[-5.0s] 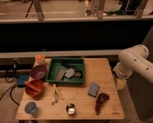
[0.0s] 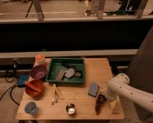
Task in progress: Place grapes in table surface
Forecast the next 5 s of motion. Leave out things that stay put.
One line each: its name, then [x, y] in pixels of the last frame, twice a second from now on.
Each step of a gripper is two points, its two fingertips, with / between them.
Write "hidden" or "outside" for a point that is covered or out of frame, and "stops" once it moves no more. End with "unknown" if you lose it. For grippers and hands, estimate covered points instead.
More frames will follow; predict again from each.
bunch of dark red grapes: [101, 102] [102, 101] [102, 99] [102, 98] [102, 97] [100, 96] [101, 94] [105, 92] [104, 94] [105, 98] [105, 101]
robot's right gripper: [110, 108]/[99, 93] [104, 105]/[99, 98] [103, 102]/[102, 101] [103, 98]/[102, 97] [101, 96]/[101, 95] [99, 94]/[98, 93] [101, 93]/[100, 92] [105, 91]/[105, 90] [105, 93]/[104, 92] [106, 99]/[104, 97] [109, 103]/[99, 95]

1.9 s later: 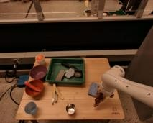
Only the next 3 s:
bunch of dark red grapes: [102, 97] [100, 96] [101, 94] [104, 93] [105, 94] [105, 98] [105, 100]
robot's right gripper: [102, 96]/[101, 95] [100, 95]/[99, 94] [100, 93]/[99, 92] [105, 91]/[104, 90] [105, 92]/[104, 91] [105, 97]/[104, 96] [109, 102]/[100, 95]

